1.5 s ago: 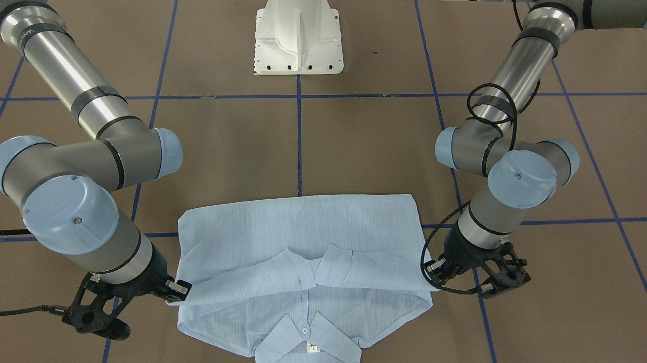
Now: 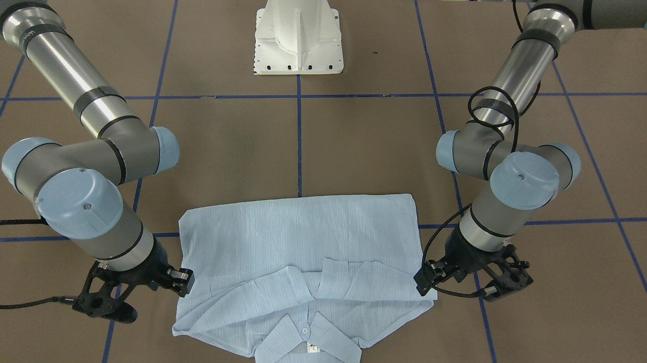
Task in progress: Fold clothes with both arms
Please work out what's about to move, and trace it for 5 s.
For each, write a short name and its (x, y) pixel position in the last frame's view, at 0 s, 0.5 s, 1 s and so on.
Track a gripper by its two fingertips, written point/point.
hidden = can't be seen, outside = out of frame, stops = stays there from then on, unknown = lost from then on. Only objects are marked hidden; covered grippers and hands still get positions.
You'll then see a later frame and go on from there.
light blue collared shirt: (302, 270) (302, 270) (302, 270) (302, 270) (279, 241) (246, 202) (214, 162) (215, 157) (216, 153) stops
robot's left gripper: (454, 280)/(421, 292) (456, 271)/(423, 282) (457, 270)/(423, 281) (458, 270)/(424, 280) (458, 270)/(427, 280) (459, 265)/(428, 274) (458, 255)/(428, 264) (445, 242)/(414, 249) (389, 210)/(356, 215) (337, 178)/(305, 184) (328, 168)/(298, 172)
robot's right gripper: (184, 292)/(160, 287) (201, 243)/(163, 239) (206, 228)/(171, 225) (200, 228)/(179, 226) (183, 215)/(183, 215) (146, 141)/(146, 141) (169, 47)/(169, 47) (213, 38)/(200, 42) (223, 70)/(190, 79) (212, 88)/(178, 96) (211, 90)/(177, 97)

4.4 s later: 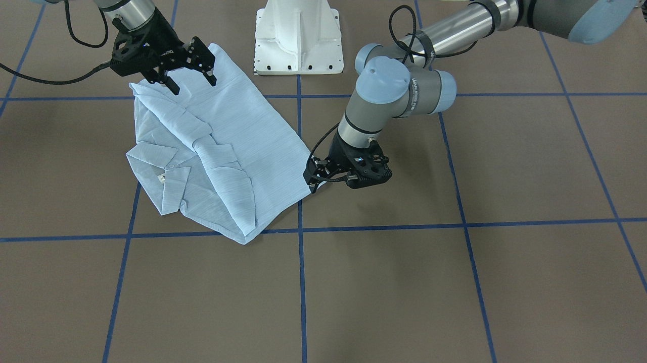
light blue collared shirt: (217, 150) (217, 150) (217, 150) (223, 154) (243, 168) (263, 182) (279, 195) (285, 206) (290, 217) (292, 222) (292, 222)
robot's left gripper: (345, 184)/(312, 190) (329, 168)/(298, 174) (327, 167)/(300, 171) (323, 168)/(303, 172) (312, 171)/(311, 171) (344, 208)/(344, 208) (369, 265)/(369, 265) (364, 301)/(364, 301) (397, 302)/(373, 305) (426, 261)/(389, 264) (428, 215)/(389, 216)
robot's right gripper: (214, 85)/(180, 94) (211, 90)/(177, 97) (211, 89)/(177, 97) (210, 90)/(176, 97) (208, 90)/(174, 98) (207, 91)/(173, 99) (206, 93)/(172, 100) (205, 95)/(171, 102) (216, 109)/(181, 114) (249, 122)/(213, 127) (273, 132)/(238, 139)

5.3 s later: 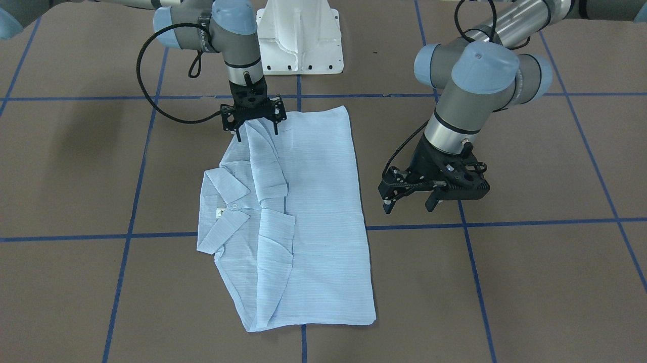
robot's left gripper: (426, 210)/(387, 211) (421, 209)/(383, 210) (418, 208)/(380, 209) (416, 207)/(378, 208) (412, 206)/(374, 207) (410, 205)/(372, 205) (410, 205)/(372, 205) (411, 206)/(373, 206) (411, 206)/(373, 205) (409, 205)/(371, 204) (406, 203)/(368, 203)
robot's right gripper: (274, 134)/(241, 141) (274, 131)/(242, 138) (271, 133)/(239, 139) (262, 139)/(230, 145) (237, 149)/(203, 154) (194, 145)/(157, 150) (224, 154)/(187, 161) (258, 178)/(221, 185) (268, 193)/(232, 200) (261, 196)/(226, 203) (241, 204)/(205, 212)

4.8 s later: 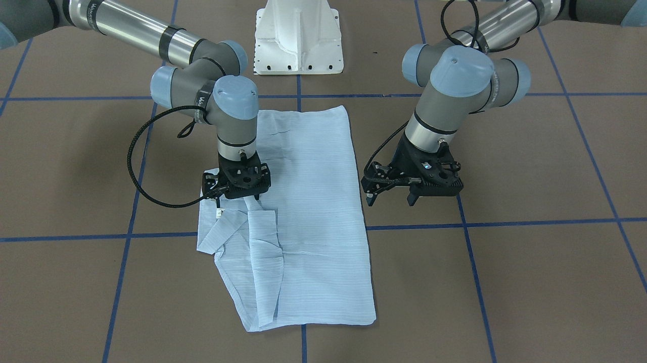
robot's left gripper: (407, 204)/(370, 204) (400, 201)/(363, 201) (396, 198)/(358, 198) (375, 177)/(338, 174) (342, 136)/(309, 134) (345, 111)/(316, 113) (353, 111)/(326, 114) (351, 111)/(328, 114) (347, 112)/(330, 114) (344, 114)/(332, 116) (340, 114)/(337, 114)
robot's right gripper: (253, 199)/(218, 206) (212, 212)/(173, 221) (183, 208)/(141, 219) (199, 184)/(158, 196) (209, 144)/(170, 152) (223, 123)/(187, 127) stops

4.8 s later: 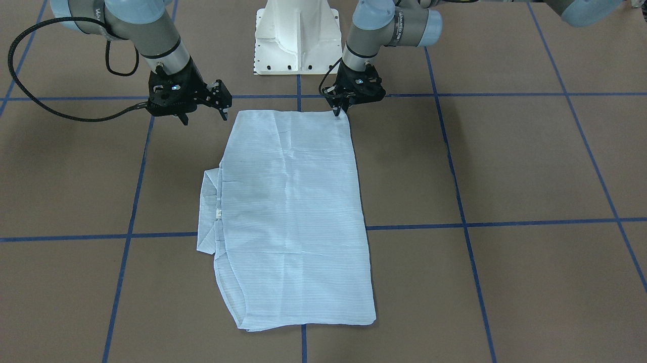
robot's left gripper: (343, 114)/(334, 115) (338, 113)/(338, 113) (332, 105)/(331, 105) stops
robot's right gripper: (225, 119)/(189, 123) (225, 118)/(189, 123) (241, 111)/(207, 111) (253, 106)/(223, 99) (261, 117)/(235, 104) (266, 124)/(241, 110) stops

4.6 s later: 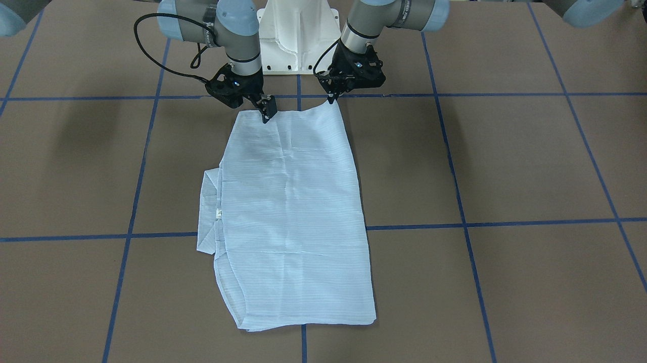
light blue collared shirt: (290, 221) (290, 221) (290, 221) (290, 221) (290, 215) (289, 206) (292, 171) (294, 136) (296, 143) (297, 156) (299, 168)
robot's left gripper: (330, 103)/(330, 103) (330, 103)/(329, 103) (330, 103)/(329, 103) (330, 104)/(330, 104) (329, 103)/(329, 103) (322, 82)/(322, 82) (315, 36)/(315, 36) (321, 21)/(321, 21) (335, 83)/(335, 83) (339, 140)/(338, 140) (338, 169)/(338, 169)
robot's right gripper: (265, 122)/(241, 106) (264, 122)/(241, 107) (261, 120)/(247, 112) (258, 118)/(252, 115) (260, 114)/(259, 114) (265, 96)/(265, 96) (272, 46)/(271, 46) (270, 41)/(270, 41) (270, 88)/(269, 88) (264, 147)/(264, 147) (267, 178)/(267, 178)

